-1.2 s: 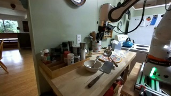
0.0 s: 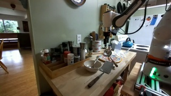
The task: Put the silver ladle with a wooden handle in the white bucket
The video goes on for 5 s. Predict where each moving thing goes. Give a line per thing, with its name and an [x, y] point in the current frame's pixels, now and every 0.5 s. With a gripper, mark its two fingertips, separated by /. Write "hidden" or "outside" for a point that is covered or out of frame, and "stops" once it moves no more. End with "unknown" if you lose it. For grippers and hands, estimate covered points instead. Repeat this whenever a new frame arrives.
silver ladle with wooden handle: [110, 57] [110, 57] [110, 57] [110, 57] [108, 56] [104, 55] [102, 53] [103, 51] [103, 46] [104, 38] [105, 30]
gripper: [107, 43]/[105, 46] [109, 45]/[108, 49] [107, 47]/[107, 51] [107, 48]/[106, 52] [106, 50]/[106, 52] [106, 50]/[105, 50] [106, 45]/[106, 46] [106, 42]/[106, 43] [107, 40]/[107, 40] [108, 31]/[108, 31] [111, 21]/[111, 21]

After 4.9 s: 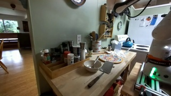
silver ladle with wooden handle: [105, 31] [107, 26] [107, 26] [106, 28] [103, 30] [102, 33] [100, 35] [98, 37] [97, 38] stops
wooden spoon: [94, 39] [94, 39] [94, 39] [94, 39] [94, 39] [95, 39] [95, 39] [96, 39] [98, 39] stops
gripper: [111, 22]/[110, 22] [113, 15]/[112, 15] [114, 13]/[114, 14] [109, 16]/[108, 17] [107, 18]/[106, 18] [105, 22]/[105, 22] [102, 26]/[102, 26] [100, 28]/[100, 28] [98, 28]/[98, 28] [98, 24]/[97, 27] [102, 22]/[100, 27]

